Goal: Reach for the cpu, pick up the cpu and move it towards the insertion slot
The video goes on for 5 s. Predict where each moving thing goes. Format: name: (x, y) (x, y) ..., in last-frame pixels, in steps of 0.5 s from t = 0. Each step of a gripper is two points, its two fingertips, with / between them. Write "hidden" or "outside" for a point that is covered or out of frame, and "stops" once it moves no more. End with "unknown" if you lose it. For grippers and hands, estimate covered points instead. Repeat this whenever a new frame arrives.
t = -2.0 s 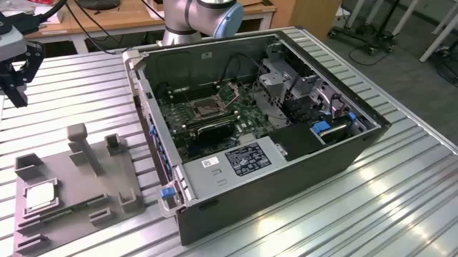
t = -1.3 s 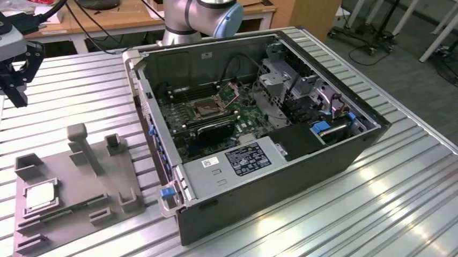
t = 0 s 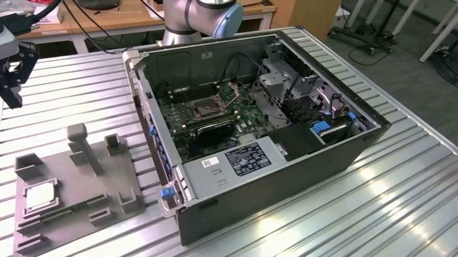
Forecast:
gripper: (106, 121)/(105, 121) (103, 121)/(103, 121) (102, 122)/(102, 122) (102, 122)/(102, 122) (102, 122)/(102, 122) (104, 122)/(100, 122) (105, 122)/(99, 122) (109, 121)/(95, 123) (111, 121)/(93, 124) stops

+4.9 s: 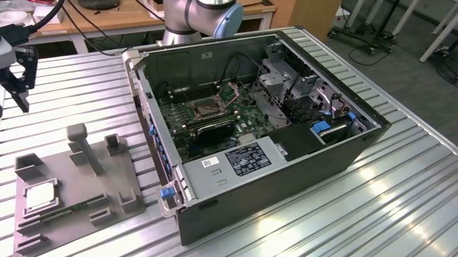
gripper: (110, 125)/(93, 127) (110, 126)/(92, 129) (109, 128)/(92, 131) (109, 129)/(91, 131) (109, 129)/(91, 131) (108, 129)/(91, 132) (106, 131)/(88, 133) stops

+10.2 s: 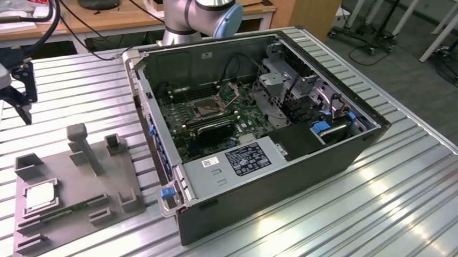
gripper: (110, 135)/(80, 139) (110, 135)/(80, 139) (112, 135)/(79, 140) (113, 139)/(80, 144) (112, 146)/(79, 151) (110, 153)/(76, 159) (107, 160)/(73, 165) (107, 164)/(73, 170) (107, 164)/(73, 170) (107, 165)/(73, 171) (108, 170)/(74, 176)

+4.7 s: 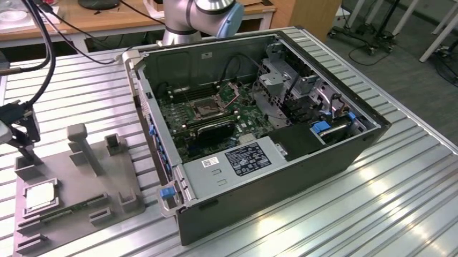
gripper: (107, 167)/(73, 173) (109, 172)/(75, 178) (110, 174)/(77, 180) (112, 176)/(79, 182) (113, 177)/(81, 183) (113, 177)/(81, 183) (113, 177)/(81, 183) (114, 178)/(82, 184) (115, 180)/(84, 186) stops

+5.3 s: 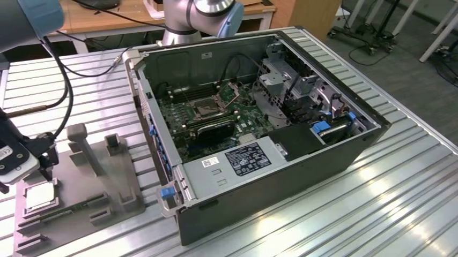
gripper: (116, 183)/(86, 189) (116, 183)/(86, 189) (116, 183)/(86, 189) (116, 183)/(86, 189) (117, 185)/(87, 191) (118, 187)/(89, 193) (119, 189)/(90, 195) (121, 191)/(90, 197) (123, 192)/(89, 199) stops

